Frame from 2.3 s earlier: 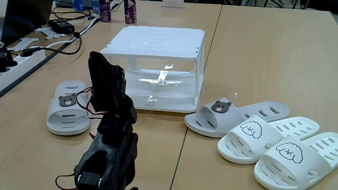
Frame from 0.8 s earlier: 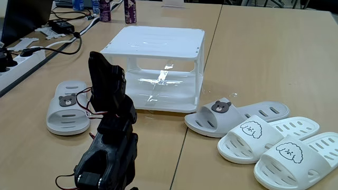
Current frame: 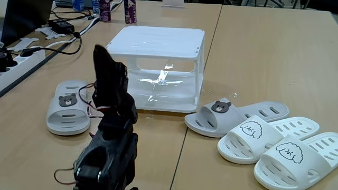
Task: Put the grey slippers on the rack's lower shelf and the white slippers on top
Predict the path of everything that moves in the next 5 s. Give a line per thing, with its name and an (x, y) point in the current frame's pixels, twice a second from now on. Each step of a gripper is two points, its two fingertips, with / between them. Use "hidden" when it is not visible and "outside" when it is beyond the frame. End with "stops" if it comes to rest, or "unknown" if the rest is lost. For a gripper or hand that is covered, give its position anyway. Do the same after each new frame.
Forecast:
grey slipper with bear: (69, 108) (69, 108) (69, 108) (69, 108) (69, 108) (69, 108) (67, 106) (89, 104) (118, 101) (124, 92) (128, 86)
gripper: (98, 48)/(98, 48) (147, 47)/(147, 48) (84, 103)/(83, 103) (51, 102)/(51, 110) (66, 101)/(66, 114) (65, 98)/(64, 111) (68, 94)/(68, 94) (68, 71)/(68, 72) (116, 78)/(115, 79) (126, 73)/(126, 73) (130, 67)/(130, 68)

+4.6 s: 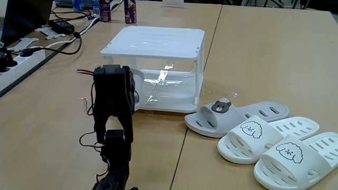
grey slipper with bear: (124, 90) (129, 85) (136, 82) stops
grey slipper with bear: (236, 118) (236, 118) (236, 118) (236, 118) (236, 118) (236, 118) (236, 118) (236, 118) (236, 118) (241, 114) (251, 90)
gripper: (127, 68)/(127, 68) (131, 63)/(131, 63) (141, 56)/(141, 57) (140, 70)/(137, 82) (137, 70)/(134, 83) (132, 82)/(132, 82) (168, 97)/(168, 97) (205, 106)/(204, 111) (214, 94)/(211, 105) (232, 97)/(229, 107) (247, 89)/(247, 89)

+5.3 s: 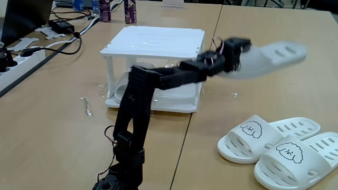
grey slipper with bear: (257, 61) (218, 6) (213, 48) (209, 89) (203, 112) (177, 109) (157, 102) (164, 89) (175, 85) (178, 87) (174, 91)
gripper: (251, 41)/(251, 41) outside (189, 48)/(189, 49) (194, 77)/(194, 78) (197, 100)/(197, 100) (163, 89)/(163, 89) (146, 87)/(146, 87) (155, 70)/(155, 70) (174, 67)/(174, 67) (177, 66)/(174, 77) (183, 74)/(178, 90)

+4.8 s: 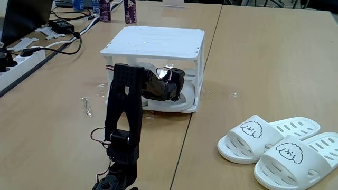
white slipper with dog: (267, 139) (267, 139) (267, 139) (267, 139) (268, 138) (263, 126) (228, 70) (193, 15) (105, 15) (110, 15) (129, 31)
gripper: (185, 74)/(180, 90) (178, 73)/(177, 77) (172, 104)/(172, 104) (235, 127)/(232, 135) (252, 123)/(248, 135) (273, 115)/(272, 117) (280, 43)/(280, 43) outside (98, 5)/(98, 6) (117, 2)/(117, 2) (132, 16)/(132, 17)

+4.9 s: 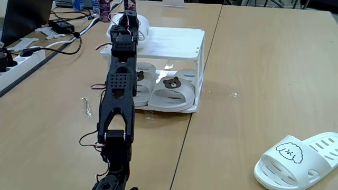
white slipper with dog: (128, 31) (133, 34) (137, 35) stops
white slipper with dog: (302, 160) (302, 160) (302, 160) (302, 160) (302, 160) (302, 160) (303, 160) (305, 159) (307, 159) (313, 149) (303, 81)
gripper: (132, 15)/(132, 16) (145, 19)/(142, 33) (144, 18)/(141, 32) (138, 20)/(135, 34) (157, 42)/(157, 42) (197, 112)/(197, 112) (262, 155)/(259, 162) (287, 153)/(282, 164) (303, 144)/(298, 155) (313, 141)/(313, 142) (320, 66)/(320, 67)

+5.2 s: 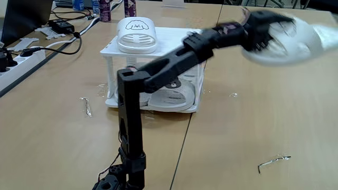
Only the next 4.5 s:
white slipper with dog: (137, 35) (137, 35) (136, 35) (130, 35) (126, 34) stops
white slipper with dog: (295, 41) (234, 29) (184, 21) (173, 28) (168, 33) (172, 37) stops
gripper: (295, 25)/(294, 26) outside (188, 5)/(188, 5) (174, 16)/(174, 17) (176, 21)/(175, 22) (181, 25)/(177, 39) (192, 24)/(188, 39) (189, 39)/(189, 40) (126, 26)/(126, 26) (93, 58)/(93, 58)

